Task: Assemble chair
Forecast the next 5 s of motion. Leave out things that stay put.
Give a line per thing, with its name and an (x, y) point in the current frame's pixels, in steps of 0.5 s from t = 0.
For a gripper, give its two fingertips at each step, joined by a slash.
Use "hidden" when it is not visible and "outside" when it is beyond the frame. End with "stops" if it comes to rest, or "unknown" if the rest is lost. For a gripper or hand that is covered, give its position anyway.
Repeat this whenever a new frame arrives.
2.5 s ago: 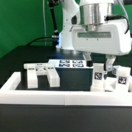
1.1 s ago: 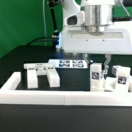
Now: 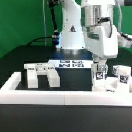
gripper: (98, 68)/(100, 70) (97, 67)/(102, 71) (91, 68)/(109, 71) (88, 69)/(111, 70) (89, 69)/(108, 70) (93, 69)/(104, 70) (95, 69)/(104, 70) (99, 68)/(102, 70) (99, 67)/(104, 72) (93, 68)/(110, 71) (88, 69)/(110, 71)

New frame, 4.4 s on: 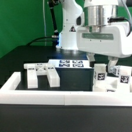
white chair leg: (100, 76) (100, 76) (100, 76) (99, 76) (97, 75) (95, 75) (94, 75) stops
white chair leg: (125, 79) (125, 79) (125, 79) (123, 79) (121, 79) (119, 79) (117, 78) stops
white chair seat: (111, 87) (111, 87) (111, 87) (110, 87) (108, 87) (107, 87) stops
gripper: (94, 67)/(109, 71) (88, 69)/(110, 71) (87, 69)/(111, 70) (92, 69)/(106, 70) (93, 69)/(103, 70) (90, 68)/(99, 70) (89, 62)/(108, 65) (94, 59)/(113, 63) (97, 63)/(115, 67) (95, 71)/(113, 76) (93, 73)/(110, 78)

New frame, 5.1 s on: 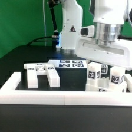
white chair leg: (94, 75) (94, 74) (88, 69) (84, 63) (76, 63) (70, 66) (69, 65) (67, 64) (67, 65) (74, 67) (83, 72)
white chair leg: (117, 78) (117, 78) (109, 73) (105, 66) (95, 68) (87, 74) (86, 74) (83, 72) (82, 73) (89, 74) (93, 79)
white chair seat: (106, 87) (106, 86) (101, 83) (98, 76) (91, 72) (87, 73) (85, 71) (84, 68) (84, 68) (91, 67) (101, 67)
gripper: (93, 73)/(110, 78) (93, 79)/(110, 85) (98, 80)/(105, 83) (92, 65)/(99, 66) (89, 59)/(96, 61) (86, 59)/(92, 61) (83, 56)/(89, 59) (80, 52)/(86, 55) (81, 51)/(87, 55) (84, 52)/(90, 55) (78, 50)/(93, 58)

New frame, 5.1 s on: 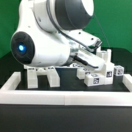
gripper: (77, 49)/(92, 57) (70, 48)/(82, 56) (70, 51)/(79, 60) (67, 54)/(77, 61) (68, 56)/(79, 62) (68, 61)/(82, 64) (71, 65)/(89, 67) (65, 65)/(84, 67) (51, 66)/(71, 66) (44, 66)/(64, 65) (40, 67)/(60, 65)

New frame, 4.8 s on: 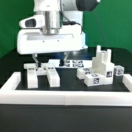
white chair backrest: (42, 74) (42, 74) (42, 74) (42, 74) (42, 74) (41, 74) (42, 72) (43, 70) (46, 58) (48, 56) (58, 50)
gripper: (40, 67)/(60, 65) (41, 69)/(61, 67) (42, 74)/(61, 73) (43, 79)/(61, 78) (43, 80)/(61, 78) (48, 79)/(56, 79) (48, 79)/(56, 79) (50, 72)/(59, 72) (52, 62)/(61, 62) (54, 60)/(63, 59) (64, 53)/(73, 53)

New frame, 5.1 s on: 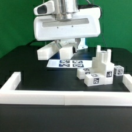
white chair backrest: (60, 49) (67, 46) (81, 42) (95, 37) (101, 37) (103, 38) (106, 38) (108, 39) (109, 40) stops
gripper: (64, 53)/(73, 53) (66, 50)/(73, 50) (72, 47)/(78, 47) (81, 42)/(86, 43) (88, 42)/(93, 44) (90, 43)/(95, 44) (93, 43)/(98, 45) (98, 43)/(103, 45) (100, 44)/(105, 45) (98, 44)/(103, 46) (97, 44)/(101, 46)

